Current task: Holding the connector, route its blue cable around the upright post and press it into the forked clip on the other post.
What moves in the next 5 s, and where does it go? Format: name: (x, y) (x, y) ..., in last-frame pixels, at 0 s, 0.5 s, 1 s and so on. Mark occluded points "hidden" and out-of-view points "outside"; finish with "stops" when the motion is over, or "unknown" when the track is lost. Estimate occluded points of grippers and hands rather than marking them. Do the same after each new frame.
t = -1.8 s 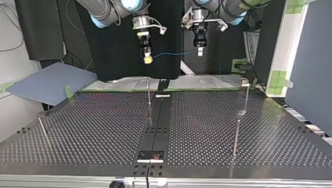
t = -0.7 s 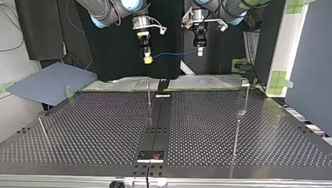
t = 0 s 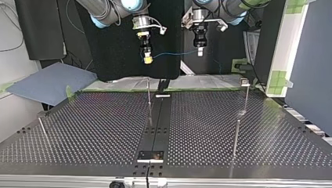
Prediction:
robot's right gripper: (148, 60) (148, 60) (148, 60) (148, 60) (148, 60) (148, 60) (148, 60) (148, 60) (148, 60) (158, 54) (159, 53)

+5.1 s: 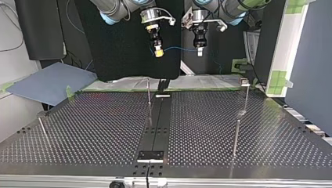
blue cable with connector: (188, 50) (188, 50) (191, 53) (188, 59) (185, 69) (191, 83) (200, 89) (213, 93) (220, 107) (223, 123) (226, 133)
robot's left gripper: (200, 54) (200, 54) (200, 61) (208, 63) (206, 70) (213, 78) (227, 85) (248, 99) (263, 115) (262, 129) (269, 146)
robot's right gripper: (159, 53) (159, 53) (166, 53) (148, 56) (140, 68) (148, 76) (153, 85) (159, 93) (158, 105) (156, 121) (158, 128)

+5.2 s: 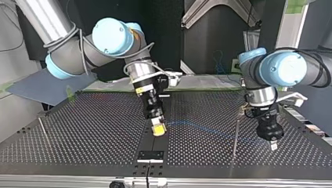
blue cable with connector: (227, 135) (227, 136) (222, 135) (217, 134) (212, 134) (210, 128) (206, 124) (202, 120) (200, 116) (200, 111) (201, 109)
robot's left gripper: (274, 148) (274, 147) (260, 143) (255, 141) (247, 137) (246, 135) (241, 136) stops
robot's right gripper: (160, 127) (161, 125) (159, 125) (155, 121) (152, 112) (150, 101) (147, 92) (135, 86) (125, 77) (125, 64) (126, 47)

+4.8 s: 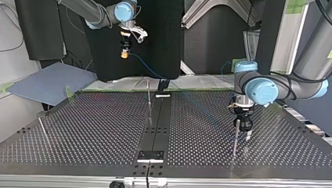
blue cable with connector: (201, 109) (201, 108) (201, 109) (199, 111) (198, 109) (198, 105) (198, 103) (199, 99) stops
robot's right gripper: (126, 54) (125, 45) (126, 54) (126, 57) (127, 52) (130, 45) (130, 37) (129, 41) (127, 46) (119, 48) (117, 58)

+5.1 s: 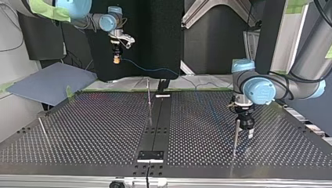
robot's left gripper: (246, 133) (246, 133) (246, 133) (247, 132) (248, 125) (250, 117) (261, 113) (278, 126) (291, 138) (262, 117) (256, 107)
robot's right gripper: (118, 60) (119, 66) (114, 70) (112, 67) stops

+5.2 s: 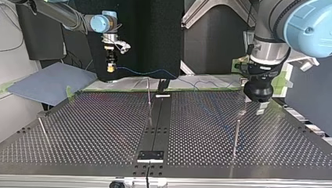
robot's left gripper: (256, 106) (262, 104) (265, 102) (263, 104) (250, 98) (230, 87) (216, 96) (198, 99) (206, 104) (213, 107) (217, 111)

